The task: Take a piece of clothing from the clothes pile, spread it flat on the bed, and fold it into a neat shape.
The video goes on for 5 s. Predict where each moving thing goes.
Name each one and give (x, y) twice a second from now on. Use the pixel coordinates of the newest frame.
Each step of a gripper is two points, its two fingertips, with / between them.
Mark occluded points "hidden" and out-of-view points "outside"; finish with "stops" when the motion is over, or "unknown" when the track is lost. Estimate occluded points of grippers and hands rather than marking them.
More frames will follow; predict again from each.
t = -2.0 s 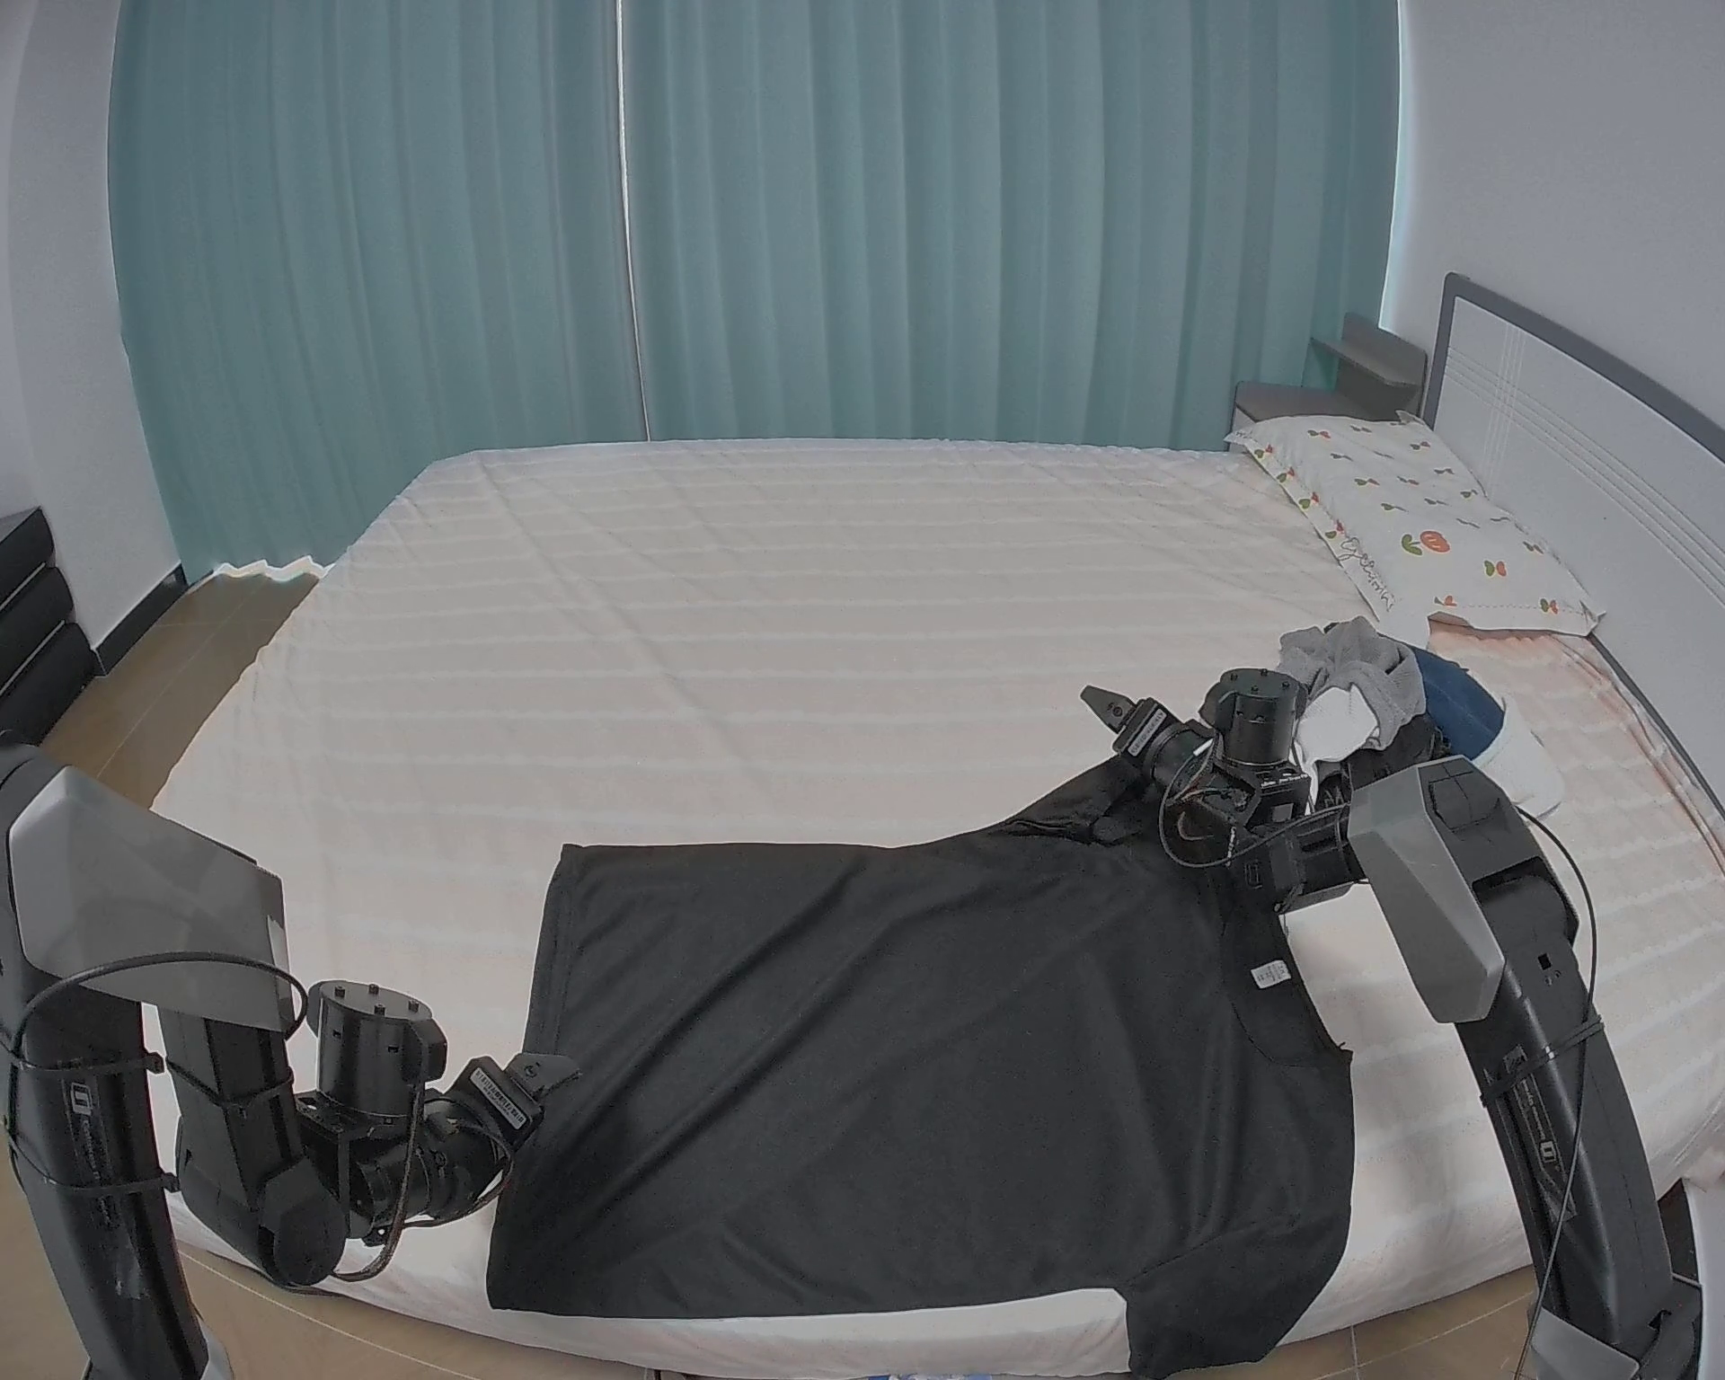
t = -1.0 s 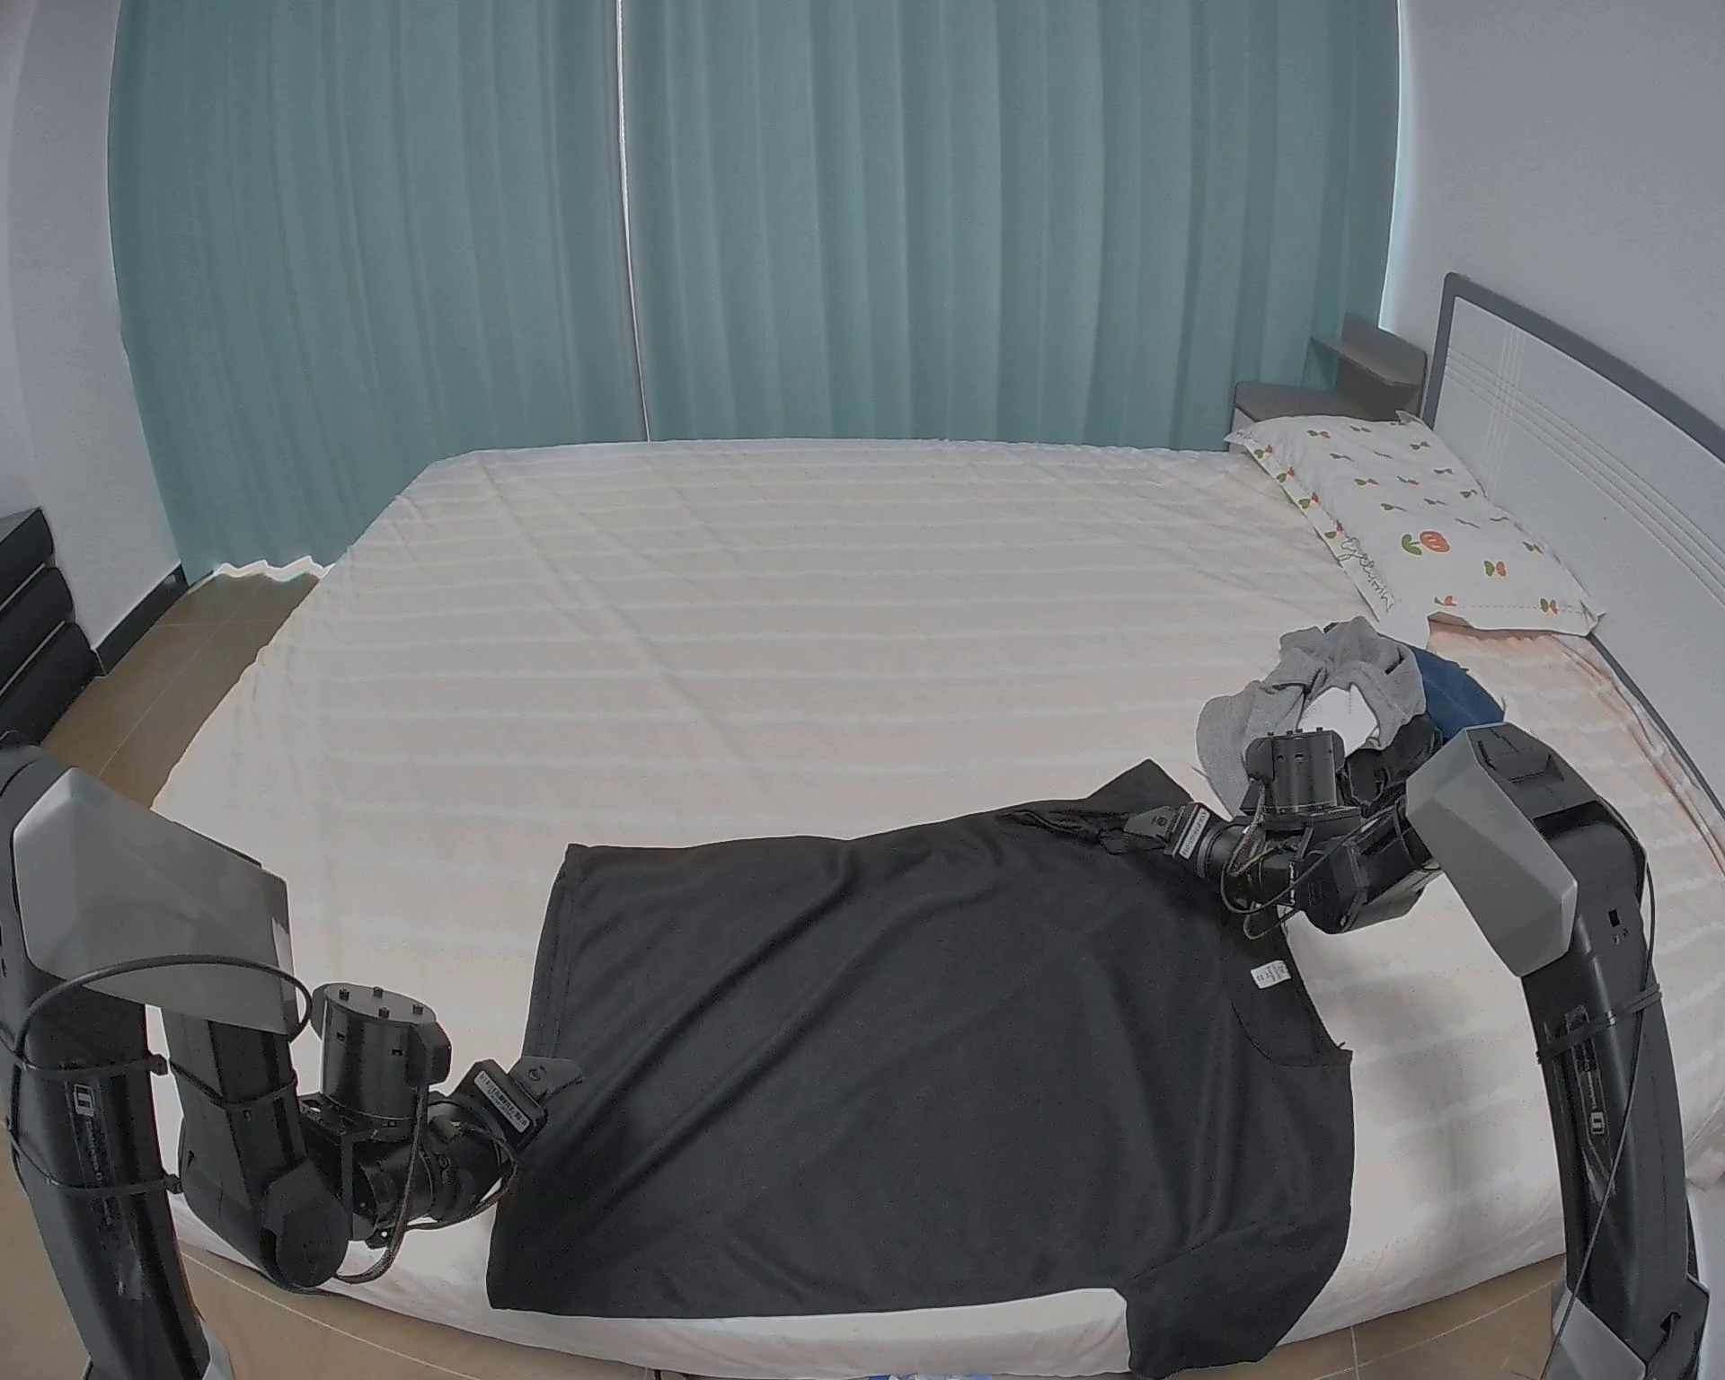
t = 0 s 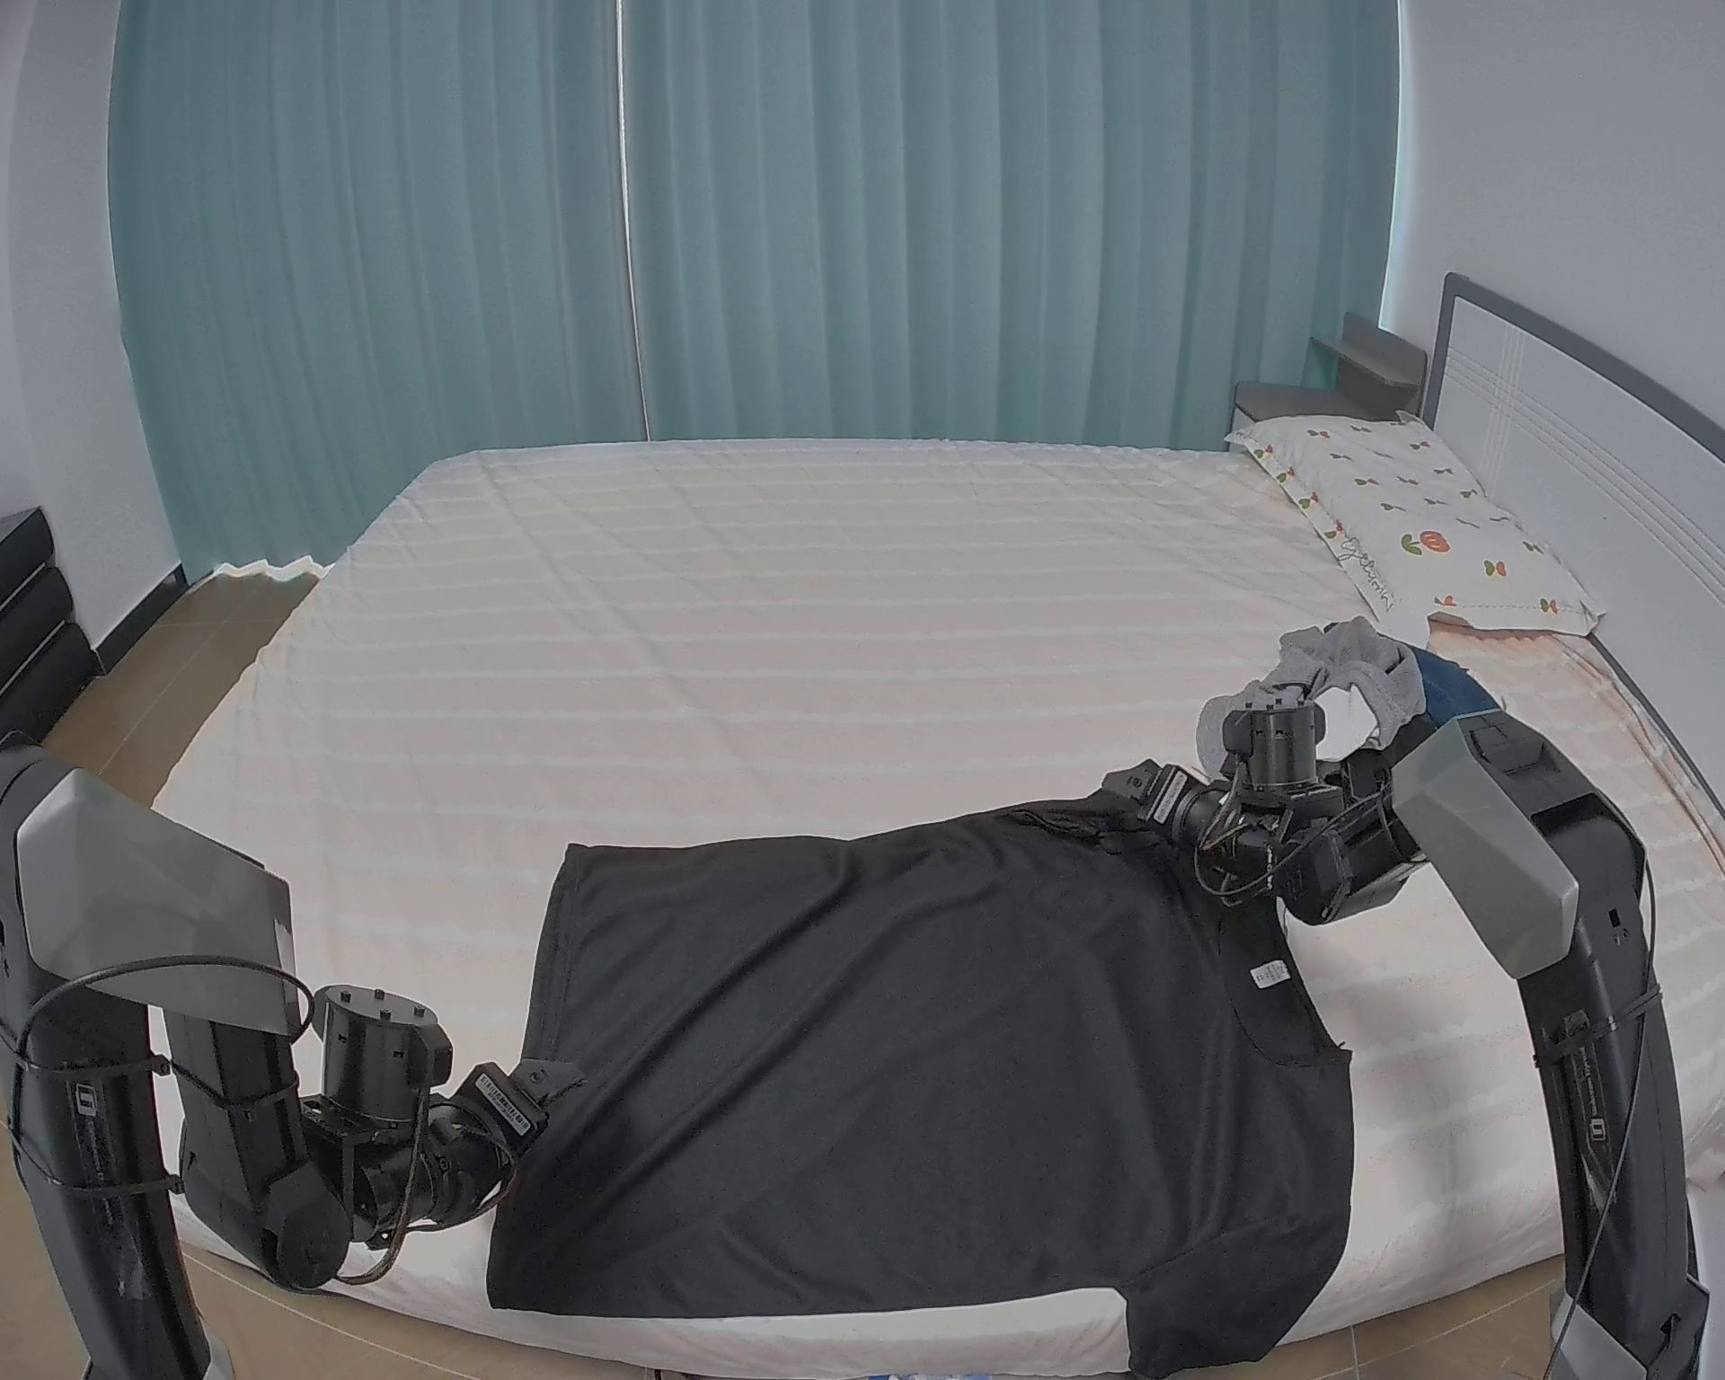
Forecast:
black T-shirt: (946, 1075) (946, 1075) (946, 1064) (944, 1015) (942, 999) stops
robot's left gripper: (505, 1156)/(576, 1074) (505, 1156)/(576, 1074) (505, 1163)/(580, 1084) (493, 1202)/(585, 1144) (494, 1195)/(599, 1164) (502, 1213)/(609, 1195) (523, 1195)/(628, 1197) (502, 1195)/(603, 1197) (510, 1171)/(610, 1169) stops
robot's right gripper: (1116, 773)/(1189, 825) (1178, 784)/(1246, 844) (1216, 926)/(1290, 981) (1256, 1036)/(1321, 1079) (1255, 1093)/(1311, 1133) (1257, 1106)/(1309, 1150) stops

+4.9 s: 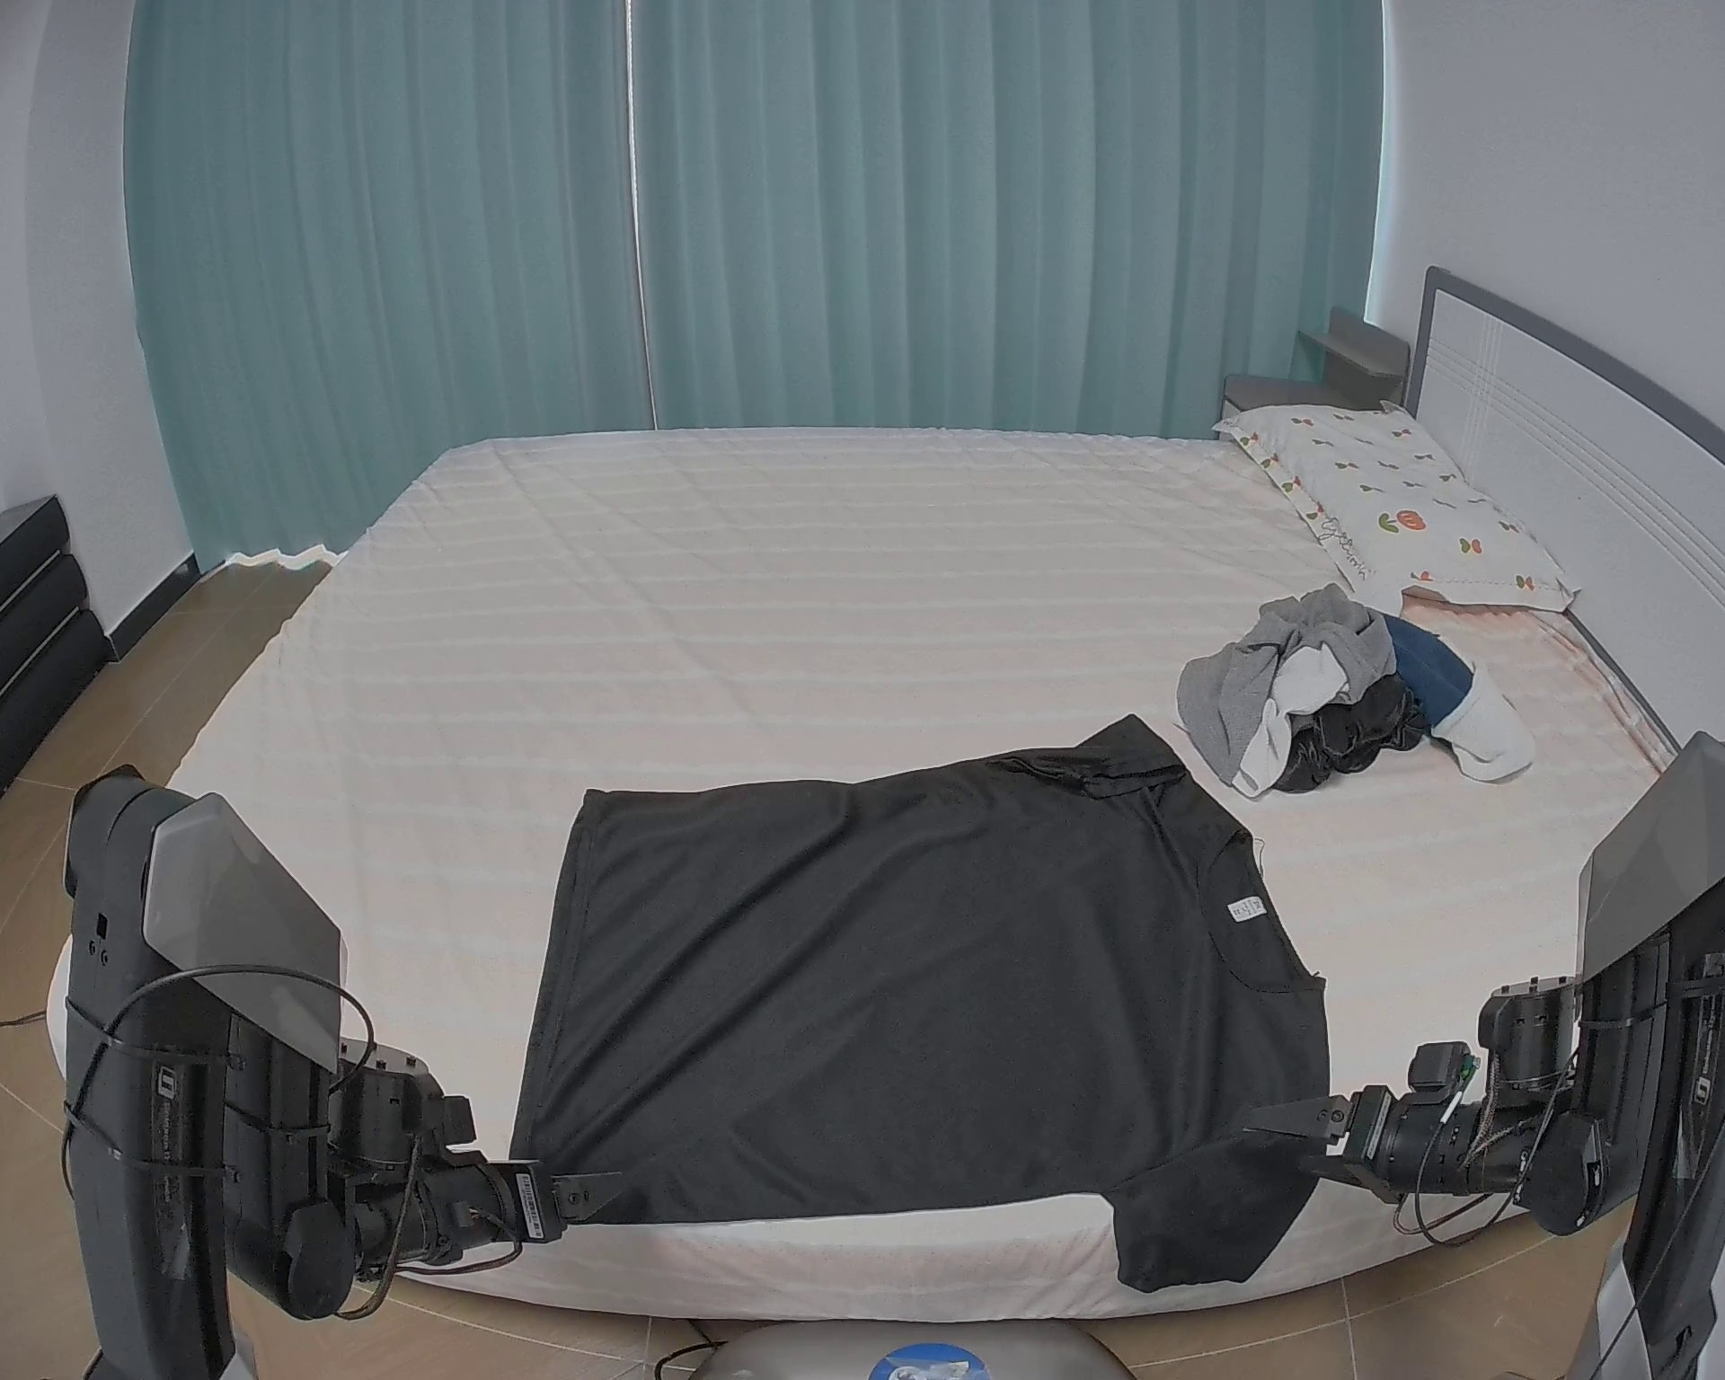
robot's left gripper: (511, 1179)/(616, 1179) (521, 1181)/(626, 1181) (545, 1182)/(572, 1179) (539, 1188)/(545, 1187) (540, 1177)/(546, 1176) stops
robot's right gripper: (1254, 1114)/(1306, 1157) (1254, 1112)/(1305, 1156) (1255, 1111)/(1306, 1155) (1273, 1097)/(1327, 1141) (1292, 1083)/(1346, 1127) (1275, 1074)/(1334, 1109) (1299, 1020)/(1303, 1023) (1283, 988)/(1303, 1003) (1276, 1040)/(1330, 1074) (1243, 1102)/(1308, 1116) (1272, 1116)/(1277, 1117)

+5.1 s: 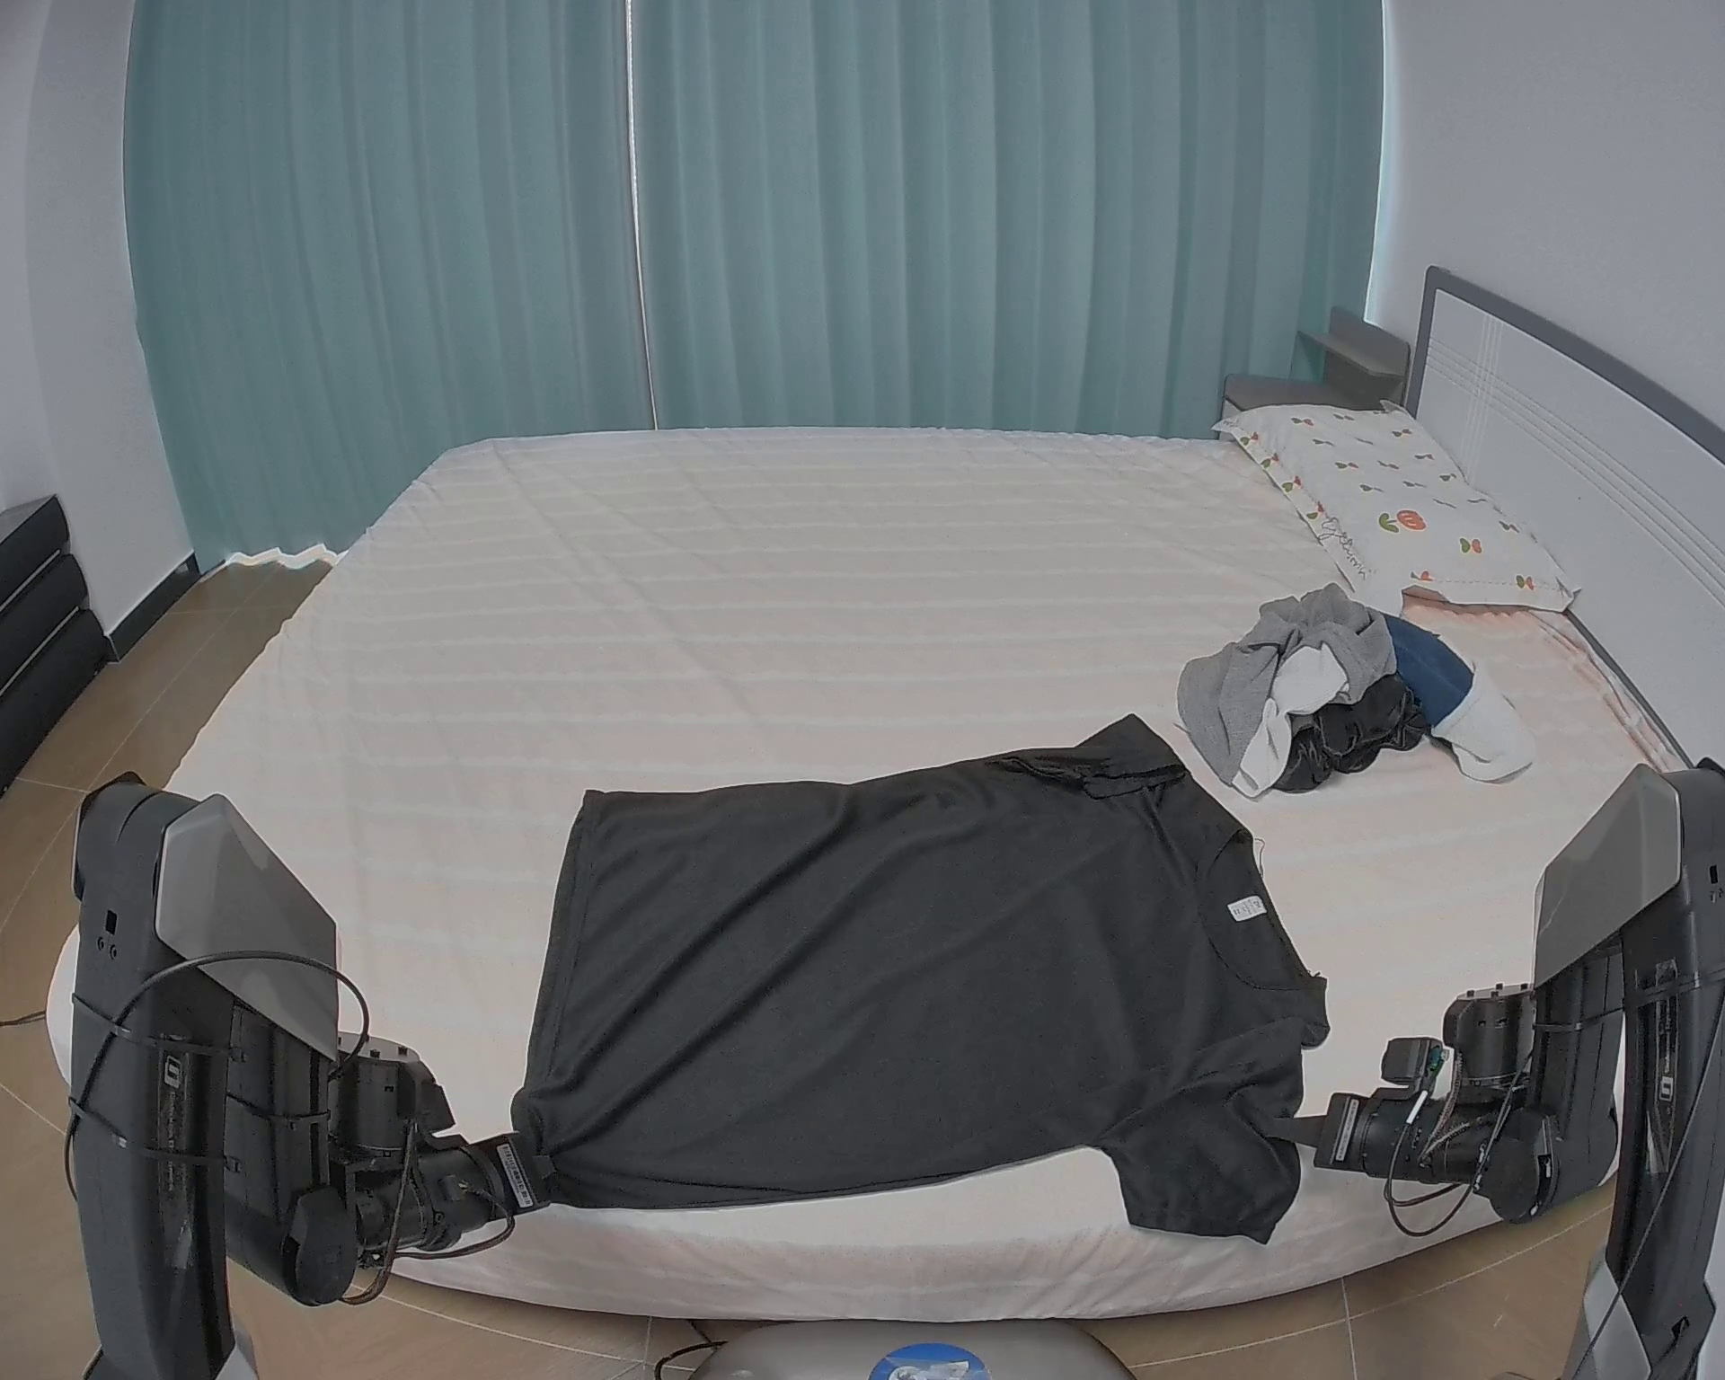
black T-shirt: (933, 984) (937, 989) (942, 994) (946, 1012) (946, 1045) (943, 1081) (943, 1084) (938, 1038) (927, 1006) stops
robot's left gripper: (542, 1165)/(548, 1164) (528, 1154)/(533, 1152) (504, 1158)/(510, 1157) (488, 1164)/(494, 1163) (477, 1211)/(484, 1211) (465, 1257)/(471, 1259) (459, 1235)/(466, 1237) (468, 1138)/(474, 1137) (463, 1043)/(467, 1039) (493, 1067)/(498, 1063) (486, 1002)/(491, 996)
robot's right gripper: (1276, 1121)/(1280, 1121) (1313, 1143)/(1316, 1143) (1326, 1177)/(1328, 1176) (1336, 1217)/(1339, 1216) (1346, 1245)/(1349, 1243) (1354, 1269)/(1356, 1266) (1366, 1258)/(1369, 1255) (1380, 1148)/(1382, 1147) (1370, 1021)/(1372, 1022) (1370, 1041)/(1371, 1042) (1357, 1001)/(1359, 1002)

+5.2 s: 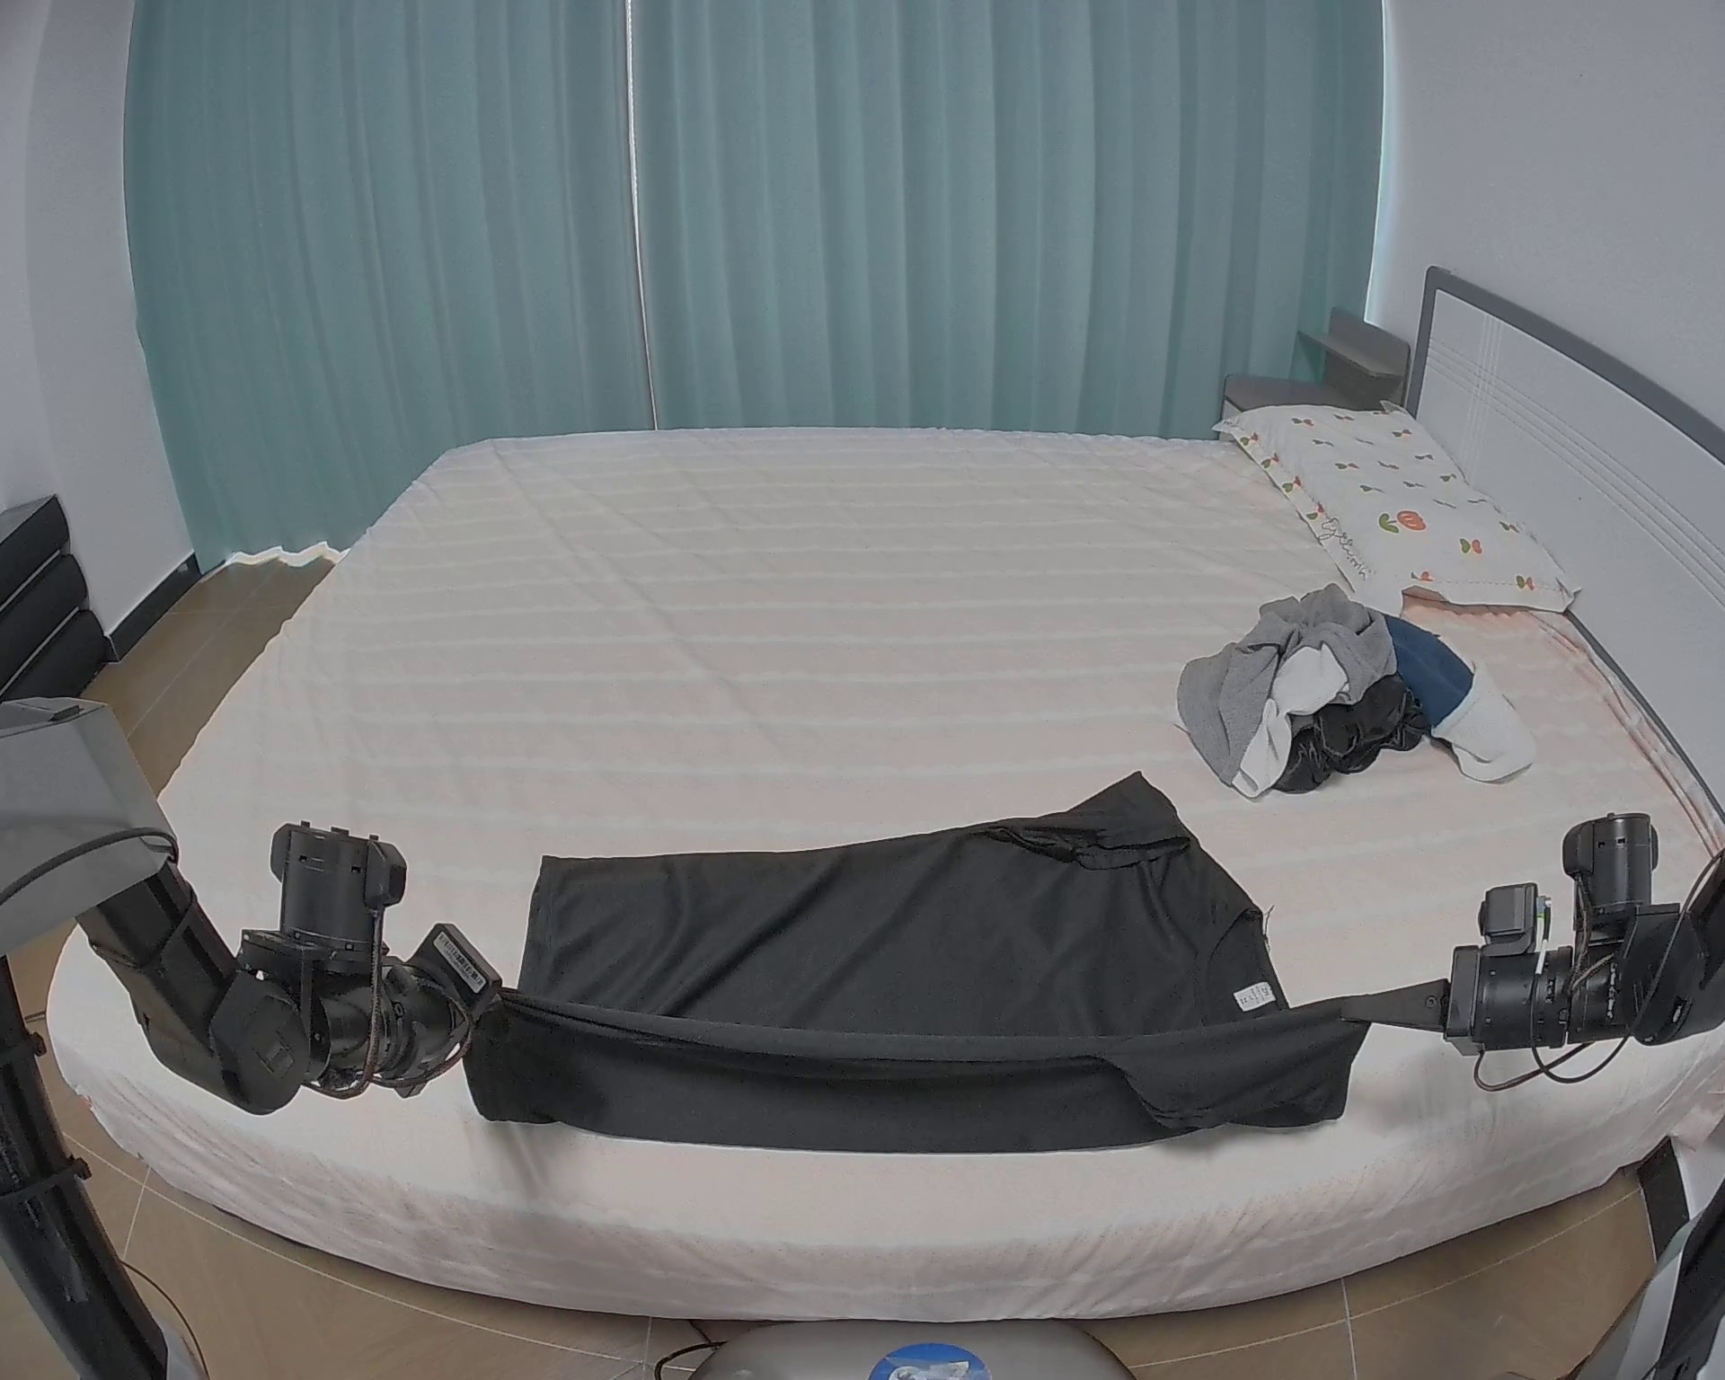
robot's left gripper: (490, 1002)/(494, 997) (520, 1017)/(524, 1011) (522, 1007)/(526, 1002) (522, 1004)/(526, 999) (516, 1016)/(538, 987) (499, 1034)/(552, 933) stops
robot's right gripper: (1350, 1001)/(1352, 1003) (1315, 970)/(1317, 972) (1275, 930)/(1278, 932) (1257, 937)/(1259, 939) (1237, 929)/(1269, 961) (1252, 896)/(1305, 953) (1200, 963)/(1263, 1032) (1208, 994)/(1275, 1056) (1199, 990)/(1269, 1044) (1236, 1014)/(1240, 1017) (1244, 1027)/(1248, 1031)

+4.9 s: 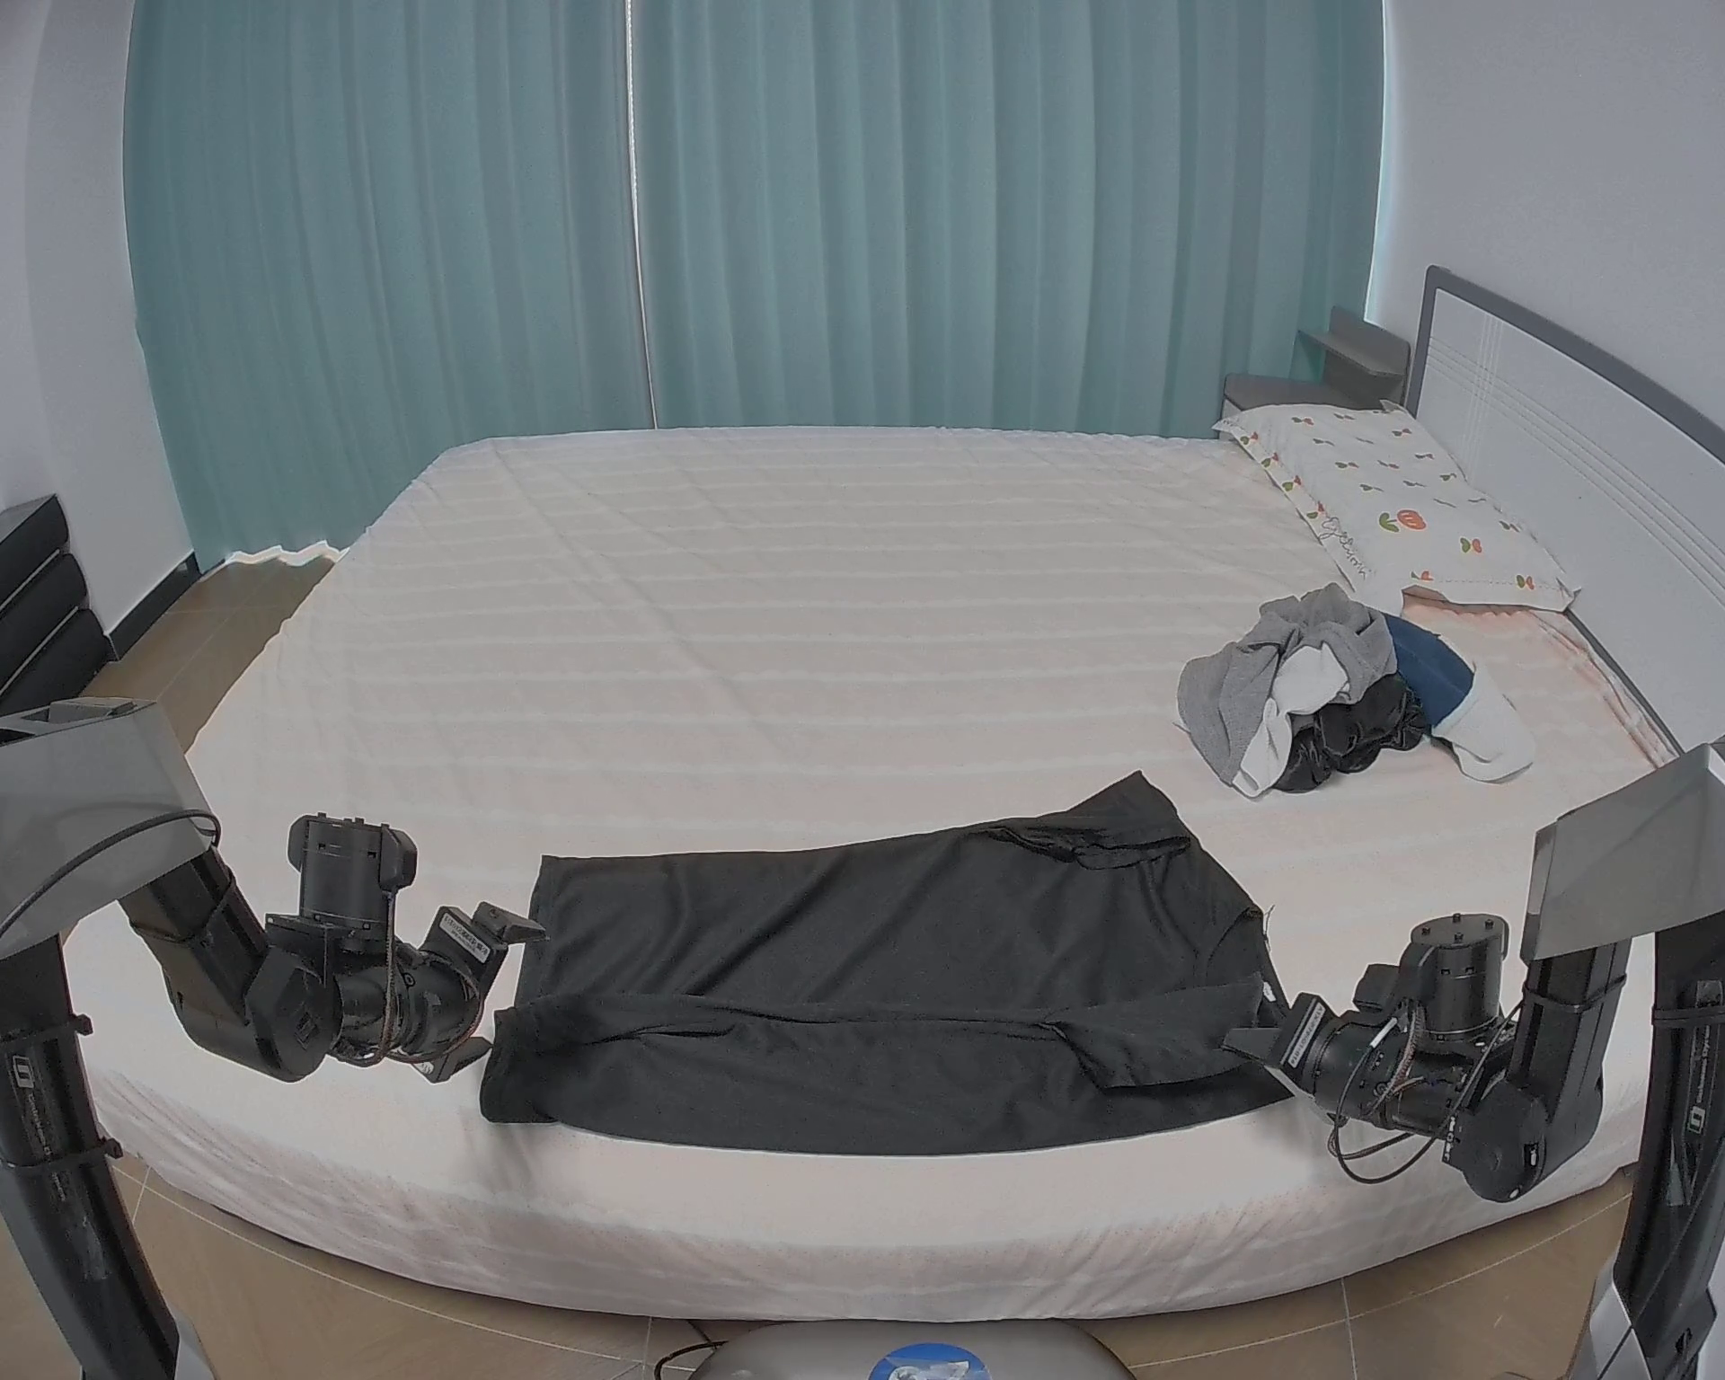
black T-shirt: (914, 997) (914, 997) (914, 997) (914, 997) (914, 997) (914, 1003) (915, 1018) (916, 1032) stops
robot's left gripper: (489, 1038)/(540, 934) (489, 1038)/(541, 934) (489, 1038)/(541, 933) (492, 1043)/(549, 942) (494, 1045)/(552, 944) (498, 1049)/(559, 951) (494, 1096)/(575, 1020) (505, 1081)/(591, 1010) (501, 1019)/(561, 924) (471, 1005)/(521, 906) (511, 1041)/(576, 949)
robot's right gripper: (1236, 1028)/(1239, 1032) (1257, 1031)/(1260, 1034) (1229, 1036)/(1297, 1079) (1244, 980)/(1302, 1038) stops

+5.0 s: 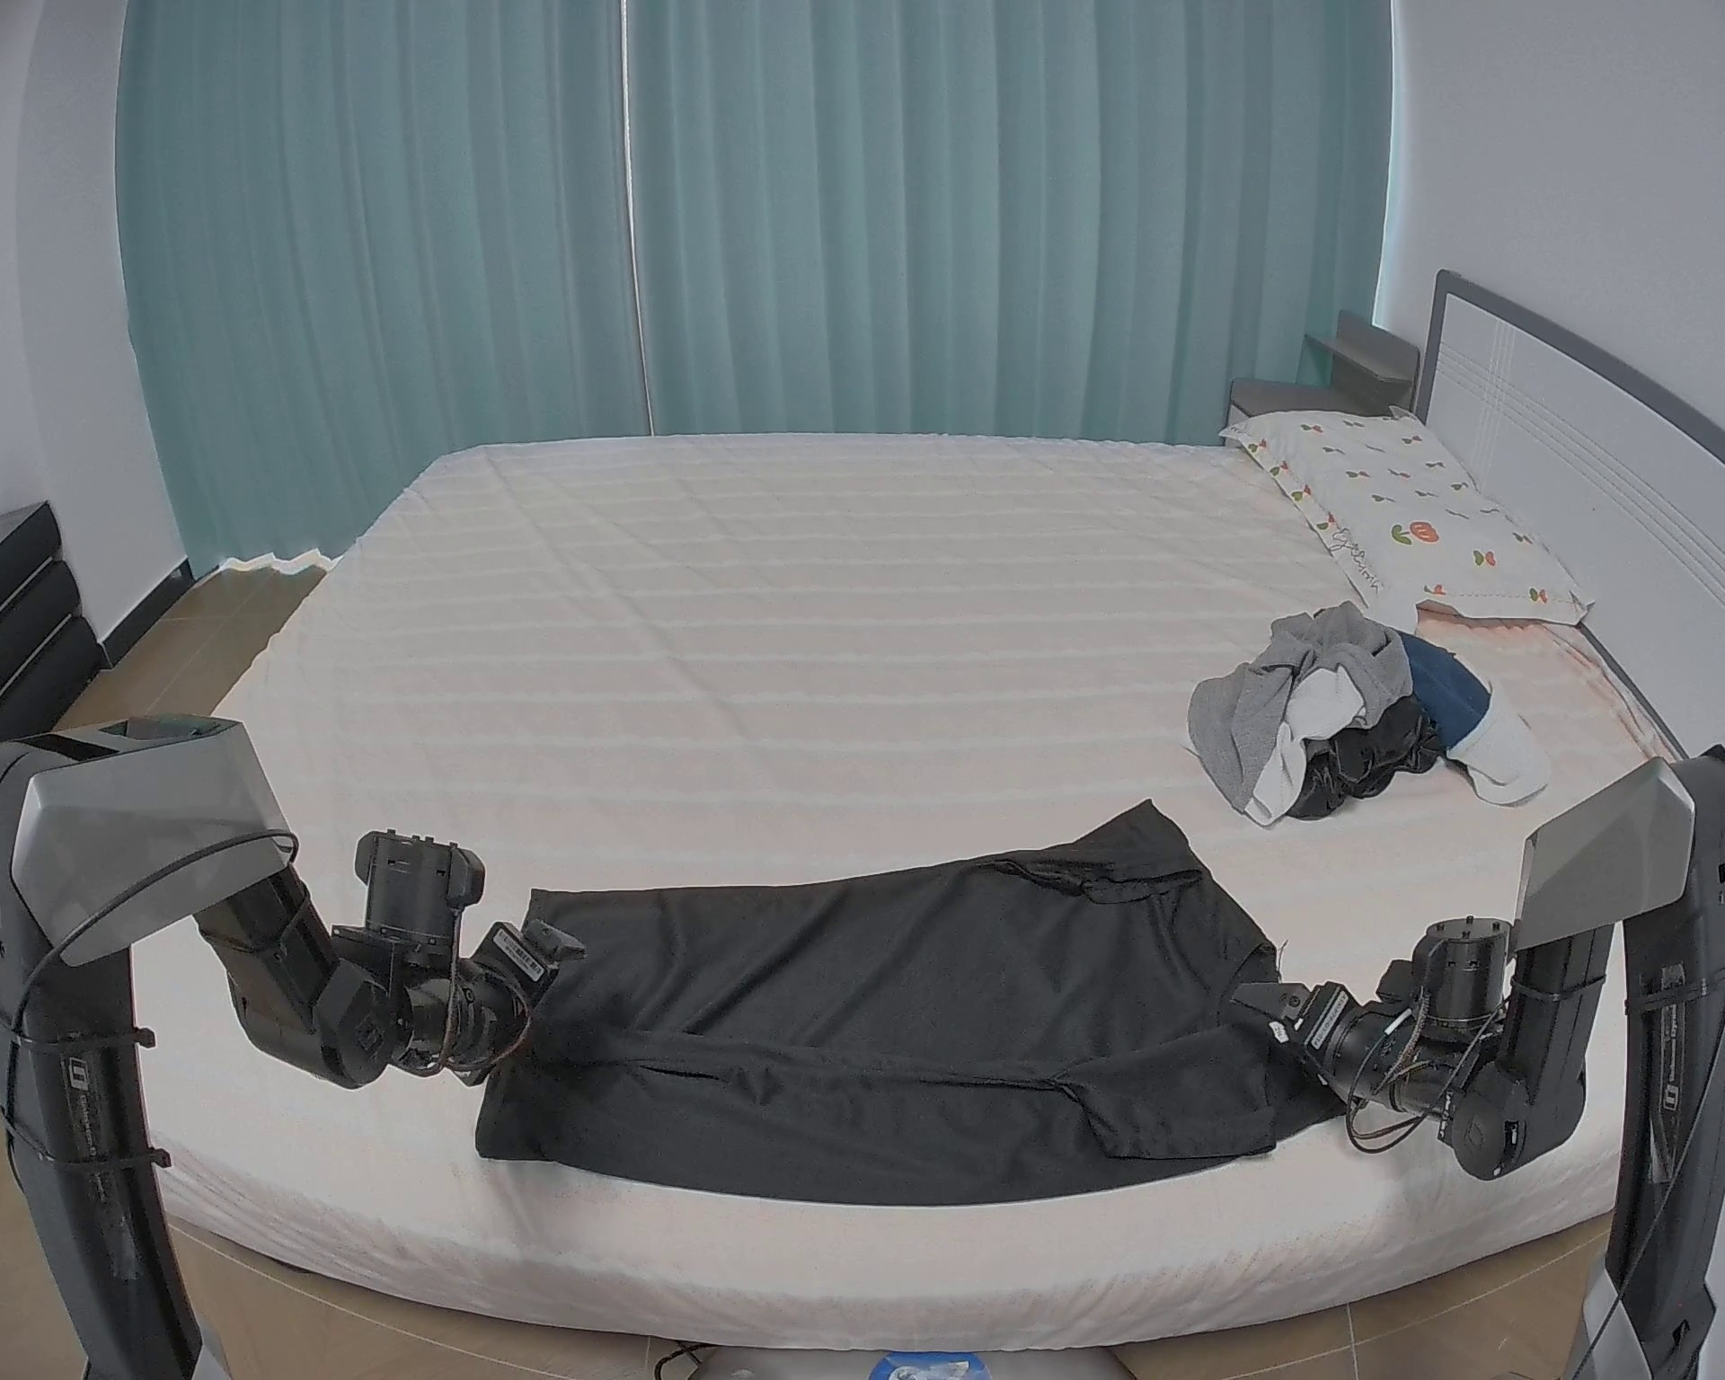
robot's left gripper: (511, 1041)/(576, 949) (533, 1055)/(607, 968) (504, 1020)/(568, 922) (512, 992)/(572, 887) (604, 1070)/(688, 984) (605, 1065)/(688, 982) (514, 974)/(567, 876) (494, 983)/(542, 882) (487, 1011)/(571, 948) (507, 1015)/(595, 961) (521, 995)/(526, 992)

